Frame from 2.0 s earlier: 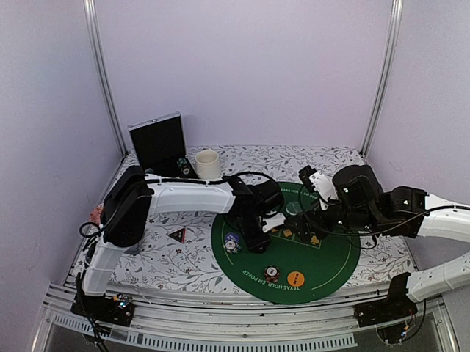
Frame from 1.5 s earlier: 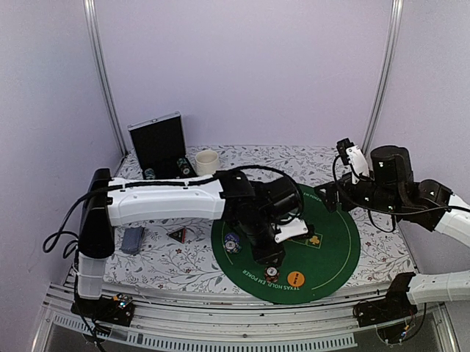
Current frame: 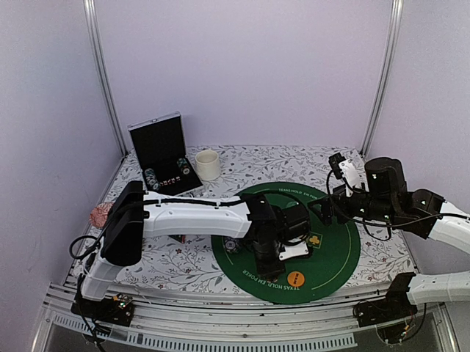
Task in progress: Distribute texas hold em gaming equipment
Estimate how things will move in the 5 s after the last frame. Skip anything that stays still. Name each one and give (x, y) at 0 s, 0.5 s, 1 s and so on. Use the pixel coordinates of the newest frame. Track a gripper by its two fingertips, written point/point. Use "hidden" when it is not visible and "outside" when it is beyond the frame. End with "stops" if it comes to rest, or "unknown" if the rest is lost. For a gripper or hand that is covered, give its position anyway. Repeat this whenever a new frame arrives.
blue-backed card deck: hidden (133, 240) (133, 240) (133, 240) (133, 240) (134, 240) (138, 241) (146, 241) (151, 242) (156, 242) (160, 241)
robot's left gripper: (270, 263)/(273, 278) (270, 254)/(276, 275) (195, 199)/(214, 210) (125, 209)/(153, 207) (118, 234)/(145, 231) (123, 241)/(149, 238) (133, 242)/(153, 240) (142, 241)/(159, 241) (146, 241)/(165, 243) (151, 245)/(173, 247) (156, 246)/(171, 246)
robot's right gripper: (309, 204)/(334, 191) (308, 202)/(334, 190) (301, 193)/(327, 183) (290, 201)/(313, 186) (287, 203)/(308, 185) (286, 205)/(305, 186) (286, 206)/(305, 186) (286, 203)/(305, 184) (286, 202)/(305, 183) (286, 199)/(306, 180) (287, 199)/(306, 179)

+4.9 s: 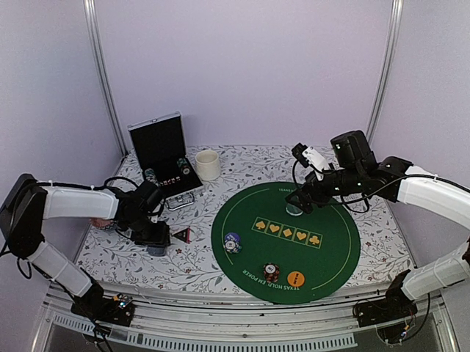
blue-backed card deck: (158, 243) (167, 235) (206, 204) (212, 205) (215, 206) (216, 208) (217, 212) (216, 211) stops
robot's left gripper: (154, 246)/(170, 246) (162, 238)/(176, 241) (197, 208)/(207, 220) (204, 205)/(212, 218) (209, 206)/(216, 220) (208, 208)/(215, 221) (204, 201)/(218, 230) (208, 195)/(222, 228) (215, 201)/(222, 221) (215, 200)/(221, 218) (213, 204)/(219, 222)
robot's right gripper: (286, 199)/(306, 180) (279, 186)/(298, 171) (244, 180)/(258, 177) (216, 202)/(223, 203) (210, 196)/(215, 198) (213, 203)/(217, 205) (219, 206)/(220, 206) (224, 203)/(225, 203) (223, 200)/(224, 201) (221, 203)/(227, 202) (227, 202)/(235, 199)

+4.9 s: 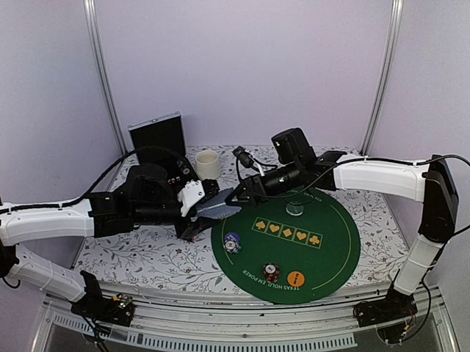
blue-backed card deck: (216, 207) (215, 207) (214, 207) (212, 204) (212, 196) stops
blue-backed playing card: (222, 203) (227, 204) (230, 202) (246, 179) (259, 185) (253, 195) (229, 214) (221, 224) stops
robot's left gripper: (213, 204)/(219, 222) (212, 205)/(218, 223) (209, 205)/(216, 222) (206, 203)/(213, 219) (207, 195)/(214, 212) stops
robot's right gripper: (227, 202)/(235, 199) (232, 202)/(236, 200) (238, 199)/(238, 199) (256, 176)/(256, 176) (271, 176)/(272, 176) (264, 194)/(264, 194) (230, 213)/(231, 213) (228, 221)/(228, 221) (225, 208)/(242, 207) (227, 179)/(236, 171) (210, 194)/(223, 188)

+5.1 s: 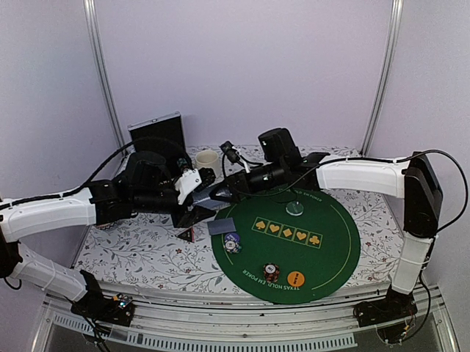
blue-backed playing card: (216, 196) (220, 195) (227, 193) (249, 190) (288, 208) (316, 271) (320, 276) (323, 279) stops
blue-backed playing card: hidden hidden hidden hidden hidden hidden hidden (217, 200) (218, 200) (224, 197) (233, 195)
robot's right gripper: (212, 195)/(224, 189) (222, 192)/(231, 186) (229, 188)/(230, 188) (240, 183)/(240, 183) (301, 219)/(301, 219) (318, 267)/(319, 267) (296, 219)/(324, 212) (219, 186)/(235, 178) (217, 201)/(228, 195) (227, 197)/(232, 194) (240, 194)/(241, 194)

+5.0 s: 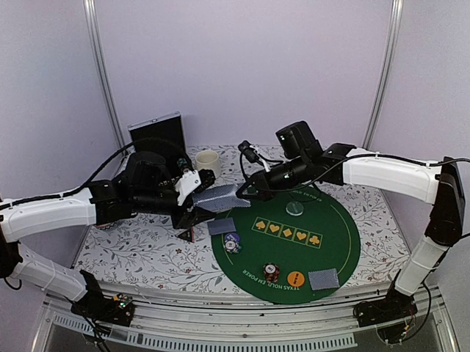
blue-backed card deck: (214, 199) (214, 199) (214, 198) (213, 196) (211, 194) stops
blue-backed playing card: (232, 196) (251, 185) (265, 189) (273, 192) (268, 213) (263, 220) (261, 225) stops
robot's right gripper: (239, 194)/(240, 194) (257, 182)/(258, 181) (277, 180)/(278, 179) (270, 186)/(271, 185) (263, 218)/(264, 217) (256, 224)/(257, 223) (255, 231)/(256, 230) (256, 228)/(257, 227) (247, 235)/(260, 222) (241, 185)/(260, 172) (211, 189)/(223, 182)

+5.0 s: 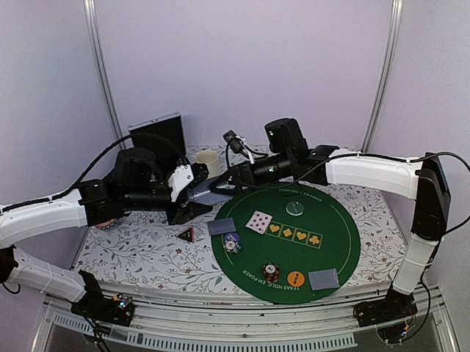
blue-backed playing card: (214, 190) (220, 188) (245, 175) (275, 200) (284, 224) (278, 229) stops
blue-backed playing card: hidden hidden hidden hidden hidden hidden hidden (211, 191) (212, 190) (219, 188) (240, 176)
robot's right gripper: (211, 188)/(224, 181) (221, 186)/(228, 182) (241, 178)/(242, 177) (290, 182)/(291, 181) (284, 222)/(285, 221) (274, 231)/(275, 230) (265, 241)/(279, 220) (235, 181)/(253, 164) (211, 191)/(226, 181) (222, 186)/(228, 182) (246, 173)/(247, 173)

